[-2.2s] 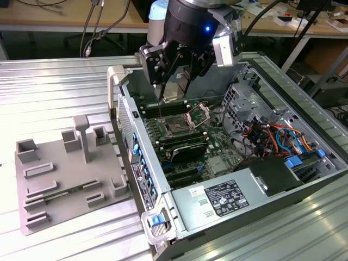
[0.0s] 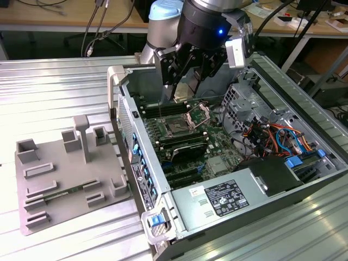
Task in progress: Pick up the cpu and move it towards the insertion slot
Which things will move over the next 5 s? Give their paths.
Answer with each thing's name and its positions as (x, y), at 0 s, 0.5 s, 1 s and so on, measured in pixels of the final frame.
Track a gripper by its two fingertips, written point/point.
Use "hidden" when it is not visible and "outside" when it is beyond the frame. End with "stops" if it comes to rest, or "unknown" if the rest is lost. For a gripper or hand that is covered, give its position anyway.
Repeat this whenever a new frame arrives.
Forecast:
square silver CPU: (183, 93) (188, 94) (191, 94) (193, 94) (194, 94) (196, 94) (197, 94) (199, 94) (200, 94) (201, 94) (203, 93)
gripper: (190, 92)/(171, 96) (193, 92)/(175, 96) (198, 93)/(179, 97) (199, 93)/(181, 97) (200, 93)/(182, 97) (202, 93)/(184, 97) (203, 93)/(185, 97) (204, 93)/(187, 96) (205, 93)/(188, 96) (206, 92)/(189, 96) (208, 92)/(191, 96)

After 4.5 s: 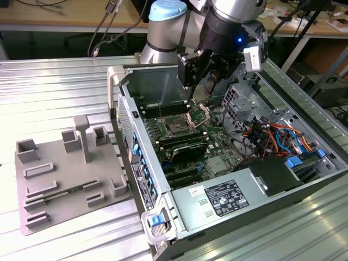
square silver CPU: (201, 94) (203, 93) (205, 93) (206, 93) (208, 93) (210, 93) stops
gripper: (206, 92)/(189, 96) (208, 92)/(191, 96) (209, 92)/(193, 96) (211, 92)/(195, 96) (213, 92)/(197, 96) (214, 92)/(198, 95) stops

